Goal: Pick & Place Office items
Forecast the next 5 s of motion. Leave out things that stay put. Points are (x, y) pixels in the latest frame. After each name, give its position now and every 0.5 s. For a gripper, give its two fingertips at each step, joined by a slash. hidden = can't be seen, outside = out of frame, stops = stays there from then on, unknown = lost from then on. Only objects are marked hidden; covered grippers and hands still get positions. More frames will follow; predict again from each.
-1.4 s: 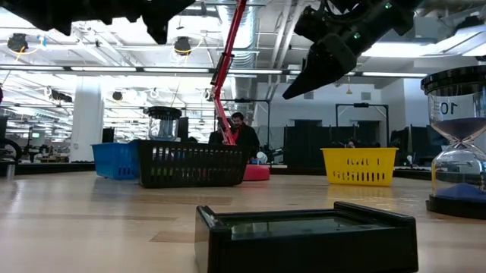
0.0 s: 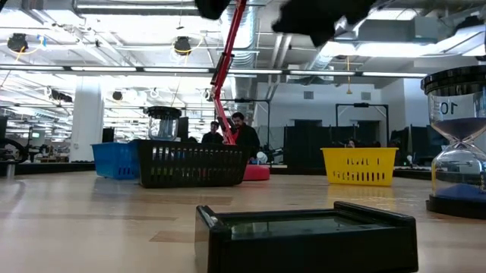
black digital clock: (306, 243) (306, 243) (306, 243) (306, 243) (308, 240) (308, 227) (304, 208) (299, 190) (299, 189) (289, 175) (237, 107)
robot's left gripper: outside outside (264, 85)/(268, 39) (271, 191)/(266, 180) (269, 196)/(260, 205) (267, 200)/(268, 213) (279, 163)/(284, 154) (268, 208)/(270, 218) (278, 204)/(282, 209) (279, 207)/(281, 209) (260, 133)/(260, 130)
robot's right gripper: (280, 19)/(273, 33) outside outside outside outside outside outside outside outside outside outside

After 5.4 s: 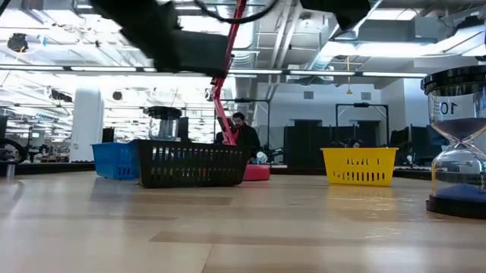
black digital clock: (195, 53) (141, 78) (127, 130) (125, 153) (124, 164) (124, 165) (125, 166) stops
robot's left gripper: (182, 71)/(177, 65) (133, 88)/(133, 85) (120, 136)/(122, 134) (124, 148)/(126, 145) (122, 161)/(125, 158) (123, 158)/(125, 155) (123, 160)/(127, 155) (127, 158)/(129, 156) (155, 130)/(155, 130) (148, 163)/(148, 163) (156, 145)/(156, 145)
robot's right gripper: outside/(302, 4) outside/(300, 12) outside/(297, 16) outside/(297, 17) outside/(297, 18) outside/(297, 18) outside/(297, 18) outside/(297, 18) (309, 2)/(298, 21) stops

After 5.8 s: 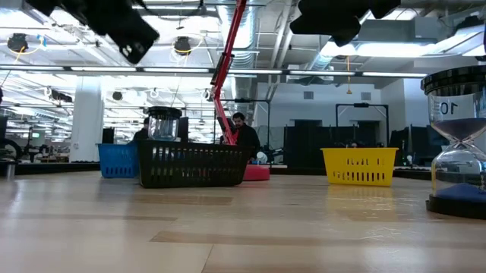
hourglass with yellow-green sand: hidden hidden hidden hidden hidden hidden hidden (56, 93) (193, 75) (215, 70) (202, 99)
robot's left gripper: (158, 37)/(158, 37) outside outside outside (46, 37)/outside (25, 70)/outside outside (109, 76)/(43, 47) (205, 40)/(186, 21) (217, 64)/(211, 55) (204, 105)/(198, 102)
robot's right gripper: (300, 11)/(292, 29) (278, 33)/(273, 40) (257, 58)/(259, 61) (257, 59)/(258, 62) (257, 59)/(258, 62) (256, 58)/(258, 63) (256, 58)/(258, 63) (256, 58)/(258, 63) (265, 73)/(265, 75) (276, 84)/(275, 85) (277, 91)/(277, 91)

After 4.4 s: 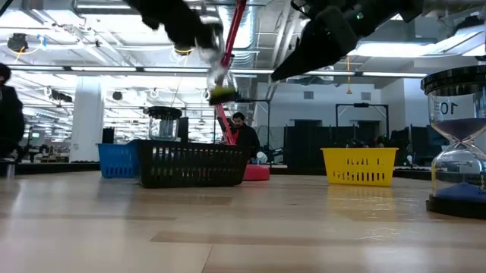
black plastic basket: (191, 164) (191, 164) (191, 164) (187, 164) (182, 164) (181, 164) stops
hourglass with yellow-green sand: (217, 64) (204, 93) (191, 123) (188, 129) (184, 136) (184, 137) (186, 138) (190, 140) (193, 144) (196, 148) (197, 149)
robot's left gripper: (219, 49)/(212, 38) (209, 99)/(204, 94) (199, 107)/(192, 99) (194, 119)/(190, 114) (191, 120)/(187, 114) (191, 121)/(187, 114) (194, 119)/(191, 113) (199, 119)/(198, 114) (206, 134)/(205, 131) (204, 125)/(203, 119) (204, 64)/(202, 49)
robot's right gripper: (272, 78)/(271, 79) (276, 90)/(276, 91) stops

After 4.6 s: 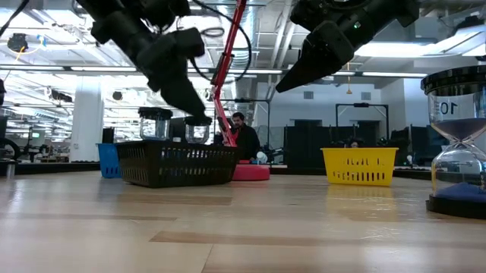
robot's left gripper: (205, 118)/(204, 111) (202, 54)/(198, 37) (191, 30)/(179, 5) (51, 80)/(40, 43) outside outside outside outside outside outside (116, 36)/(113, 23)
robot's right gripper: (276, 90)/(276, 91) (276, 90)/(276, 91) (275, 88)/(276, 91) (275, 88)/(277, 91) (275, 88)/(277, 91) (275, 88)/(277, 91) (275, 88)/(277, 91) (275, 88)/(277, 91) (275, 88)/(277, 91) (274, 88)/(277, 91) (255, 56)/(259, 63)

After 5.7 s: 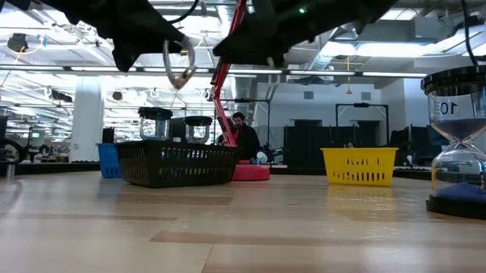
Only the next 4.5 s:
wristwatch with pale strap: (179, 62) (180, 66) (181, 67) (183, 66) (188, 64) (202, 68) (241, 79) (305, 91) (355, 110) (362, 140)
robot's right gripper: (215, 55)/(221, 62) (195, 64)/(203, 72) (191, 50)/(200, 60) (183, 60)/(192, 69) (186, 65)/(190, 70) (188, 68)/(189, 68) (227, 70)/(228, 71) (303, 78)/(304, 78) (349, 110)/(350, 110) (362, 144)/(362, 143)

